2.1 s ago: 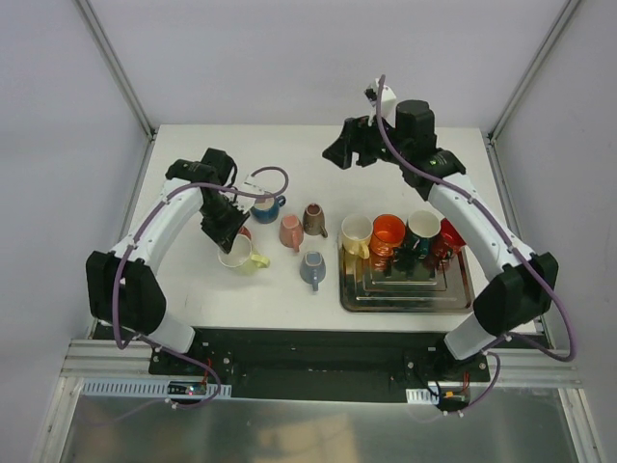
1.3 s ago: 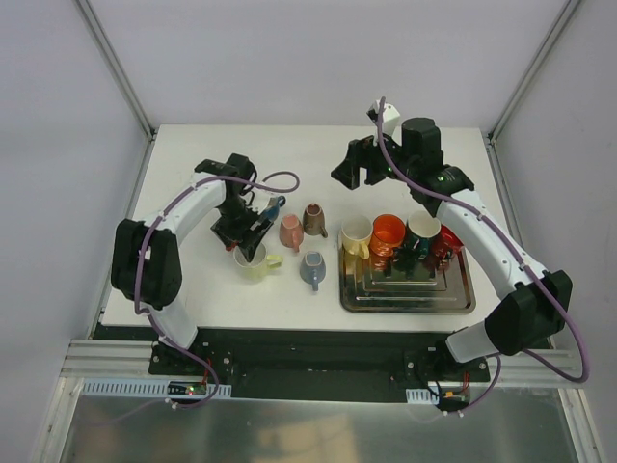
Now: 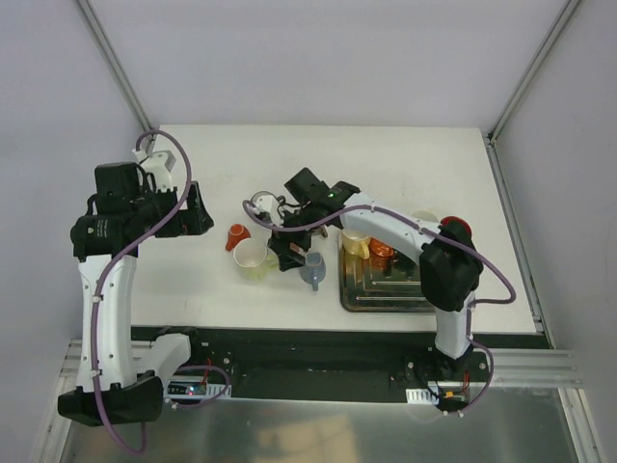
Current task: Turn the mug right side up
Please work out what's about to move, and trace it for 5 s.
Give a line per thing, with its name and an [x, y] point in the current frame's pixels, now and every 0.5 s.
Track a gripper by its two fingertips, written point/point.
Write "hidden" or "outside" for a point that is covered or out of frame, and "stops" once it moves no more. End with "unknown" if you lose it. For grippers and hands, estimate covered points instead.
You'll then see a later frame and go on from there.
pale green mug: [254, 260] [247, 268] [289, 250] [344, 227] [366, 242] [367, 256] [363, 270] stops
robot's left gripper: [175, 222]/[211, 221] [170, 246]/[204, 234] [165, 238]/[199, 228] [164, 226]/[195, 213] [162, 215]/[192, 201] [162, 215]/[192, 202] [162, 217]/[192, 204] [164, 218]/[193, 206] [168, 217]/[196, 206] stops
robot's right gripper: [282, 268]/[284, 245] [272, 282]/[271, 267] [273, 272]/[274, 268] [341, 236]/[344, 232] [374, 273]/[379, 271] [375, 285]/[380, 283] [371, 298]/[376, 296] [366, 299]/[372, 298] [357, 300]/[366, 299] stops

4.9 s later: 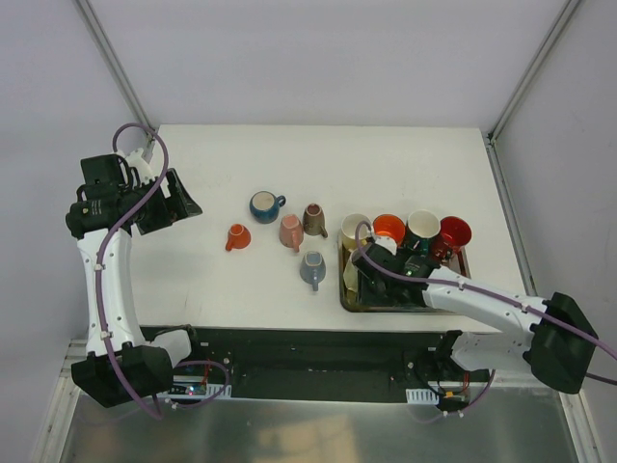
grey-blue mug: [312, 269] [312, 269] [312, 269] [312, 269] [312, 269] [312, 269] [313, 270] [314, 271] [312, 273] [305, 276] [292, 255]
robot's left gripper: [171, 220]/[199, 209] [174, 220]/[202, 208] [174, 220]/[202, 210] [190, 216]/[219, 213] [222, 213]/[248, 219] [190, 206]/[223, 222] [170, 233]/[207, 236] [166, 235]/[203, 235] [171, 235]/[206, 237] [186, 236]/[216, 251] [210, 238]/[228, 271]
robot's right gripper: [358, 299]/[368, 299] [347, 297]/[371, 298] [352, 320]/[384, 311] [355, 310]/[385, 299] [361, 275]/[385, 260] [331, 235]/[352, 225] [299, 251]/[326, 239] [303, 254]/[329, 244] [300, 263]/[319, 256] [295, 266]/[312, 260] [288, 233]/[300, 237]

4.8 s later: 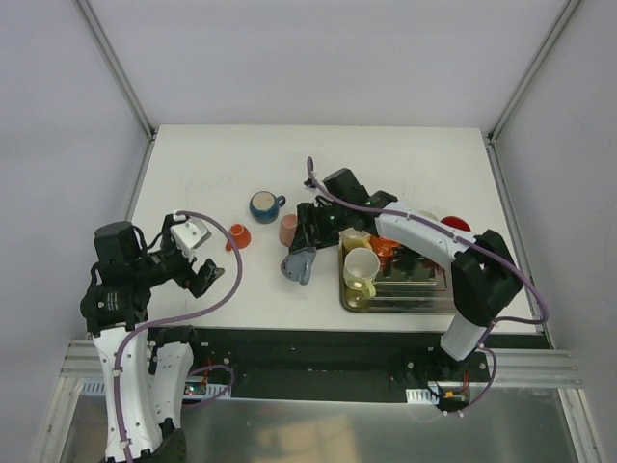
grey-blue mug: [298, 265] [286, 242] [275, 220] [282, 215] [281, 229] [284, 272] [285, 288] [285, 288] [285, 288] [295, 288] [316, 288]
robot's left gripper: [199, 238]/[224, 266] [216, 227]/[229, 260] [237, 196]/[247, 228] [266, 205]/[269, 217] [263, 217]/[265, 222] [244, 271]/[244, 272] [237, 264]/[244, 271] [200, 255]/[232, 251] [197, 258]/[224, 244] [193, 265]/[221, 249] [195, 260]/[221, 244]
robot's right gripper: [292, 250]/[306, 249] [277, 211]/[285, 217] [273, 200]/[279, 206] [275, 197]/[282, 203] [283, 205]/[294, 213] [334, 195]/[352, 196] [334, 227]/[349, 220] [317, 291]/[323, 266] [296, 294]/[296, 268] [297, 276]/[297, 273] [323, 279]/[321, 276]

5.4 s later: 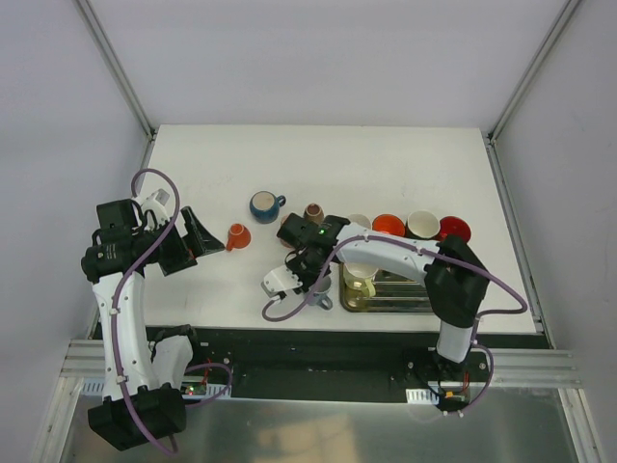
grey-blue mug: [317, 290] [314, 290] [313, 290] [313, 291] [314, 293] [314, 294] [314, 291] [311, 286] [309, 280] [312, 269] [341, 243]
robot's left gripper: [196, 259]/[222, 244] [194, 256]/[220, 241] [195, 255]/[220, 240] [196, 255]/[221, 238] [196, 254]/[220, 236] [197, 255]/[221, 237] [199, 254]/[221, 235] stops
robot's right gripper: [311, 279]/[308, 274] [307, 281]/[300, 272] [309, 275]/[309, 246] [318, 296]/[333, 278] [310, 298]/[327, 283] [313, 303]/[333, 288] [310, 303]/[328, 291] [313, 297]/[325, 284] [319, 298]/[329, 288] [317, 288]/[320, 284] [323, 274]/[326, 271]

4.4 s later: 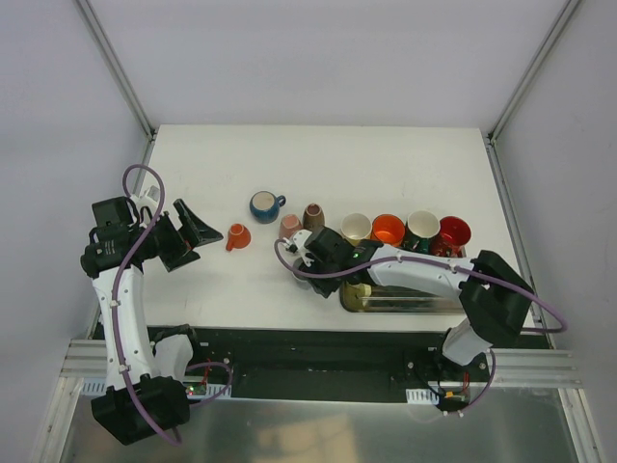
grey-blue mug: [308, 273] [337, 247] [362, 235] [379, 248] [395, 260] [394, 265] [391, 268] [390, 269] [389, 270] [389, 272] [390, 279]
robot's left gripper: [199, 252]/[220, 233] [198, 252]/[220, 233] [192, 242]/[215, 225] [192, 242]/[215, 224] [188, 240]/[212, 223] stops
robot's right gripper: [316, 289]/[322, 282] [320, 281]/[322, 278] [404, 256]/[408, 254] [410, 274]/[414, 273] [403, 280]/[408, 280] [395, 282]/[399, 282] [390, 282]/[394, 282] [388, 284]/[396, 284] [387, 282]/[400, 283] [386, 278]/[400, 279] [390, 273]/[404, 273]

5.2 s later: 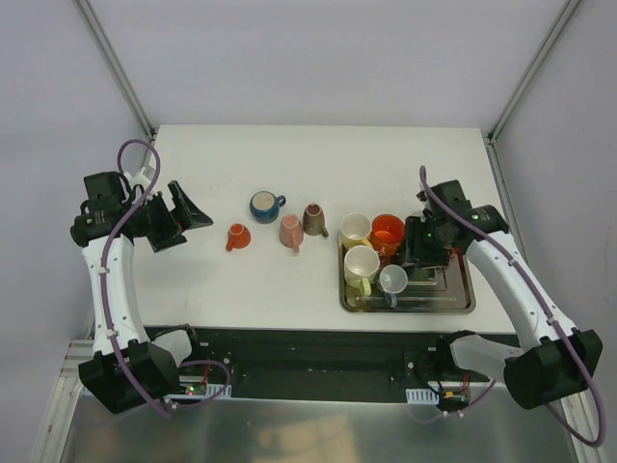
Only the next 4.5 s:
pale green mug: [361, 268] [359, 268] [359, 268] [359, 268] [359, 268] [359, 268] [359, 266] [357, 249] [356, 237] [356, 235]
grey-blue mug: [392, 284] [391, 280] [389, 277] [389, 277] [389, 277] [389, 277] [389, 275] [387, 258] [385, 246] [385, 244]
metal tray: [407, 275] [407, 275] [407, 275] [407, 275] [407, 275] [407, 275] [406, 273] [403, 258] [401, 246] [401, 244]
yellow mug: [357, 234] [357, 234] [357, 234] [357, 234] [357, 234] [357, 234] [356, 232] [355, 216] [353, 206] [353, 205]
large orange mug: [387, 235] [387, 235] [387, 235] [387, 235] [387, 235] [387, 235] [386, 233] [385, 218] [383, 208] [383, 206]
dark green mug: [420, 233] [420, 233] [420, 233] [420, 233] [420, 233] [420, 233] [420, 231] [418, 216] [416, 207] [415, 205]
red mug: [450, 237] [450, 237] [450, 237] [450, 237] [450, 237] [450, 237] [450, 235] [447, 222] [444, 212] [443, 209]
robot's left gripper: [186, 236]/[210, 219] [200, 236]/[224, 223] [251, 262]/[267, 279] [302, 281]/[298, 312] [350, 303]/[344, 320] [356, 304]/[352, 316] [358, 303]/[355, 311] [355, 286]/[353, 293] [355, 272]/[353, 280] [342, 242]/[340, 281]
robot's right gripper: [403, 264]/[419, 265] [456, 250]/[471, 256] [482, 258]/[495, 263] [472, 269]/[487, 272] [469, 274]/[482, 276] [465, 282]/[476, 283] [467, 279]/[469, 279] [463, 264]/[465, 265] [460, 250]/[462, 251] [475, 212]/[503, 220]

